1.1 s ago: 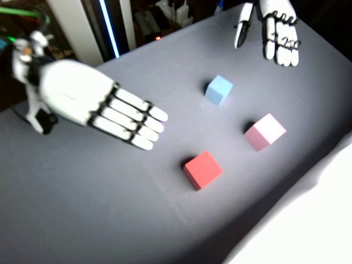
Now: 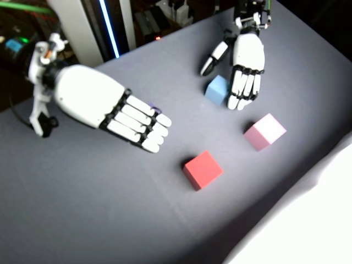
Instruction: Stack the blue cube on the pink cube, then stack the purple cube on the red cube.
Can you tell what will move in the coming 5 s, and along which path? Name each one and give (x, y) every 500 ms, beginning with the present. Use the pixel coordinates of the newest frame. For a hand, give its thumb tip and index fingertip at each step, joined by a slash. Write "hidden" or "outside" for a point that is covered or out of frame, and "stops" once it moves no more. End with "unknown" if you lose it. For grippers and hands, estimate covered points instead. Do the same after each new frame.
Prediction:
light blue cube: (218, 90) (215, 87) (238, 81) (270, 103) (274, 117) (278, 122) stops
purple cube: (151, 118) (151, 118) (151, 118) (151, 118) (151, 118) (151, 118) hidden hidden hidden (143, 107) (142, 106)
left robot hand: (127, 110)/(169, 124) (127, 109)/(171, 122) (126, 108)/(171, 122) (124, 111)/(168, 126) (125, 112)/(168, 127) (124, 112)/(167, 127) (126, 106)/(170, 117) (131, 106)/(173, 116) (133, 107)/(169, 118) (132, 107)/(165, 120) (132, 106)/(175, 118)
right robot hand: (203, 74)/(232, 108) (207, 80)/(220, 101) (228, 72)/(245, 96) (256, 96)/(279, 119) (260, 110)/(282, 133) (261, 113)/(302, 142) (252, 88)/(311, 114) (247, 51)/(296, 63) (246, 42)/(288, 48) (245, 40)/(284, 43) (245, 40)/(285, 41)

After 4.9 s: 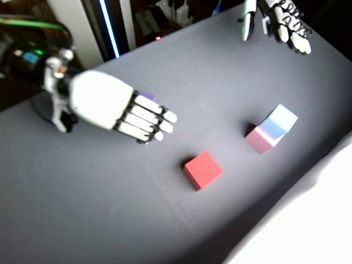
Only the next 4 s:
purple cube: (142, 106) hidden hidden hidden hidden (208, 156) (208, 161) (211, 164) (214, 163)
left robot hand: (131, 107)/(175, 120) (133, 103)/(174, 112) (134, 100)/(172, 104) (150, 109)/(185, 114) (166, 118)/(199, 123) (188, 144)/(224, 159) (193, 154)/(229, 174) (194, 154)/(239, 180) (195, 149)/(250, 177)
right robot hand: (245, 40)/(284, 41) (246, 40)/(286, 40) (247, 41)/(287, 40) (245, 42)/(286, 43) (243, 42)/(284, 45) (242, 46)/(282, 52) (240, 48)/(277, 54) stops

